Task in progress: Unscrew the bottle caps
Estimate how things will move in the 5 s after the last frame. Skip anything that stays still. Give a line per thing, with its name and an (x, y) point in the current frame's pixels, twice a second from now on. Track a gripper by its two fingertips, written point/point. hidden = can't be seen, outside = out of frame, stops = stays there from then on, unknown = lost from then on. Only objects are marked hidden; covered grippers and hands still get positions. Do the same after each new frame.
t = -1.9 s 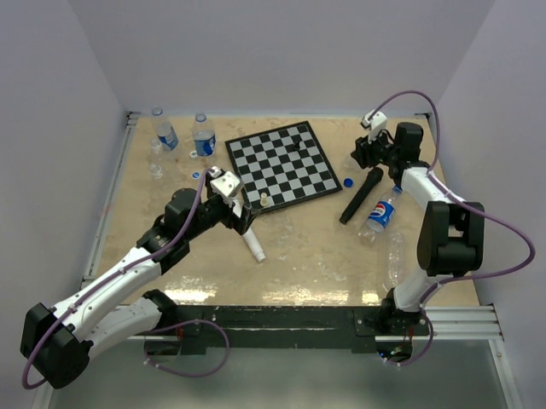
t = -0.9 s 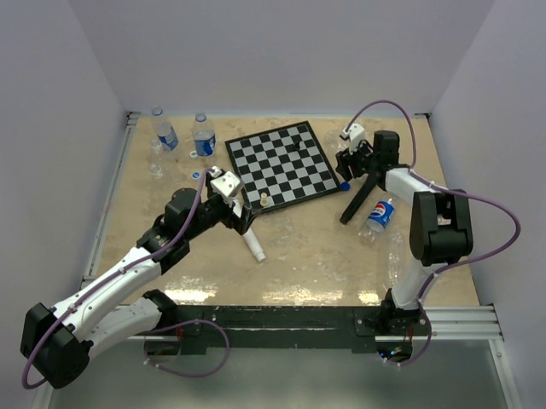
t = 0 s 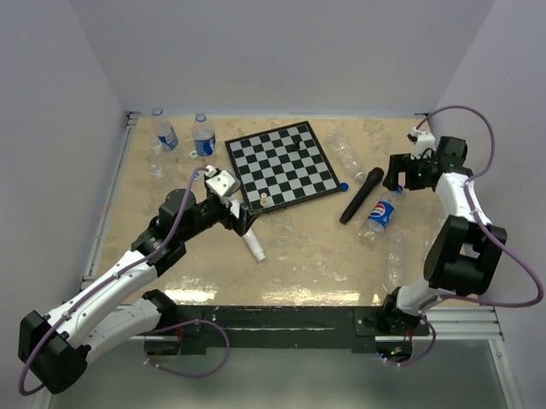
Pepsi bottle with blue cap: (381, 216) (381, 217) (379, 217) (372, 208) (348, 202) (327, 220) (327, 221) (327, 221) (325, 218) (321, 208) (319, 206)
robot's left gripper: (238, 188)/(261, 210) (237, 186)/(259, 209) (236, 186)/(259, 209) (238, 187)/(260, 211) (255, 194)/(271, 219) (283, 196)/(291, 215) (299, 196)/(306, 212) (300, 204)/(305, 213) (295, 205)/(298, 211) (282, 196)/(286, 203) (270, 189)/(284, 209)
robot's right gripper: (384, 183)/(410, 180) (379, 199)/(403, 205) (376, 203)/(396, 209) (380, 191)/(395, 194) (314, 192)/(320, 173) (310, 225)/(306, 204) (309, 226)/(304, 205) (308, 227)/(304, 206) (306, 229)/(301, 202) (300, 223)/(299, 198) (300, 220)/(299, 208)

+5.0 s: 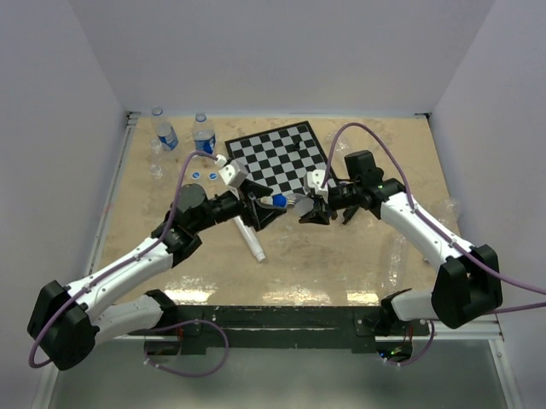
Pepsi bottle with blue cap: (319, 205) (320, 209) (321, 212) (322, 213) (322, 213) (322, 213) (321, 212) (321, 213) stops
robot's left gripper: (272, 190)/(285, 208) (264, 198)/(269, 229) (281, 210)/(283, 229) (283, 211)/(285, 225) (279, 209)/(284, 217) (279, 213)/(285, 210) (278, 212)/(284, 207) (249, 190)/(271, 202) (268, 198)/(273, 232) (280, 205)/(282, 225) (284, 216)/(285, 230)
robot's right gripper: (299, 220)/(298, 208) (305, 222)/(304, 210) (308, 224)/(306, 212) (307, 225)/(305, 213) (308, 224)/(306, 212) (308, 223)/(306, 211) (307, 223)/(306, 211) (307, 223)/(305, 211) (308, 228)/(305, 216) stops

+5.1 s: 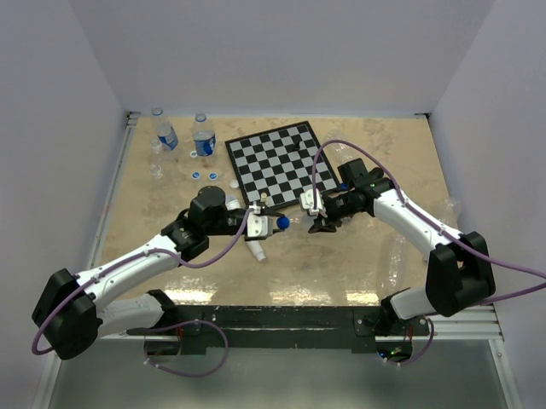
robot's left gripper: (284, 216)/(285, 229) (284, 219)/(285, 228) (279, 213)/(284, 219) (278, 215)/(285, 214) (279, 215)/(286, 213) (266, 209)/(284, 211) (262, 202)/(272, 232) (278, 206)/(282, 232) (282, 209)/(284, 228) (281, 214)/(284, 232) (280, 211)/(283, 233)

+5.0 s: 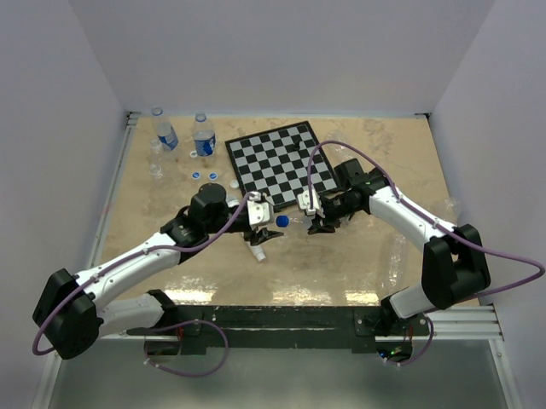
robot's left gripper: (280, 211)/(283, 233) (282, 214)/(284, 229) (284, 222)/(285, 226) (278, 216)/(283, 219) (270, 214)/(284, 211) (257, 213)/(268, 241) (275, 210)/(278, 236) (279, 214)/(281, 231) (280, 217)/(282, 228) (274, 214)/(281, 215) (272, 209)/(285, 213)

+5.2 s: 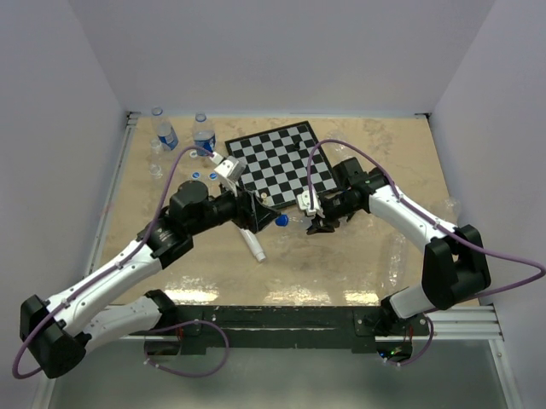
robot's left gripper: (262, 200)/(280, 212) (250, 182)/(269, 213) (268, 207)/(275, 242) (277, 212)/(281, 237) (279, 212)/(282, 232) (280, 213)/(283, 230) (280, 213)/(283, 230) (280, 213)/(283, 230) (280, 213)/(284, 229) (281, 216)/(284, 226) (281, 212)/(284, 221)

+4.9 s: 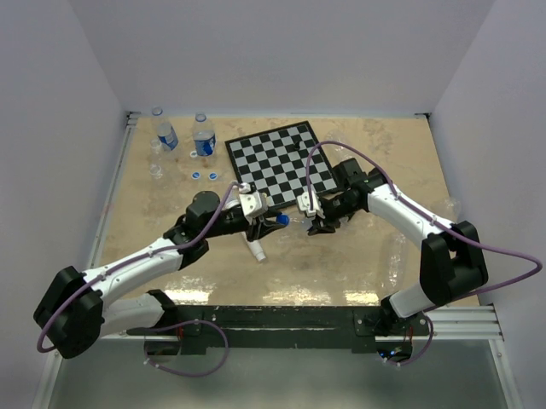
robot's left gripper: (281, 214)/(284, 223) (279, 209)/(284, 212) (274, 208)/(286, 206) (257, 191)/(276, 213) (268, 206)/(275, 239) (275, 210)/(279, 233) (279, 217)/(282, 233) (280, 216)/(283, 226) (276, 210)/(283, 209) (276, 208)/(284, 204) (258, 198)/(278, 216)

